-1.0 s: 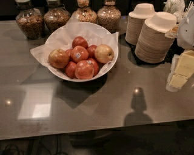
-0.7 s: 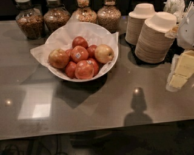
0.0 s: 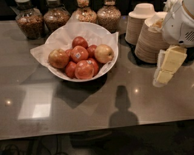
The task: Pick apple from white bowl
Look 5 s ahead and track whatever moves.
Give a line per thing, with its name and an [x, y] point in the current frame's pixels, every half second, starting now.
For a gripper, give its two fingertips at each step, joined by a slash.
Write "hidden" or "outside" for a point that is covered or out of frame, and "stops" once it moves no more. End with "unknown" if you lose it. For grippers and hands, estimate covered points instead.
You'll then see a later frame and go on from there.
robot gripper with yellow fingers: [158, 84]/[150, 29] [154, 83]/[145, 28] [130, 75]/[120, 20] [106, 67]/[94, 14] [99, 67]/[86, 15] [94, 68]/[81, 19] [84, 72]/[74, 25] [76, 74]/[68, 30] [72, 74]/[65, 33] [69, 71]/[64, 36] [66, 67]/[62, 39]

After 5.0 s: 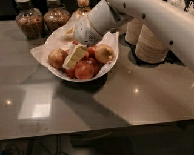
red-yellow apple: [59, 58] [59, 58] [59, 58] [59, 58] [59, 58] [59, 58] [59, 58] [58, 58] [57, 57] [59, 48] [66, 42]
robot gripper with yellow fingers: [66, 67]/[62, 39] [62, 63]/[59, 42] [60, 65]/[57, 42] [61, 67]/[57, 45] [61, 69]/[58, 47] [61, 67]/[59, 48] [60, 67]/[59, 49] [60, 67]/[58, 49] [59, 66]/[57, 48] [61, 59]/[58, 38] [71, 55]/[65, 29]

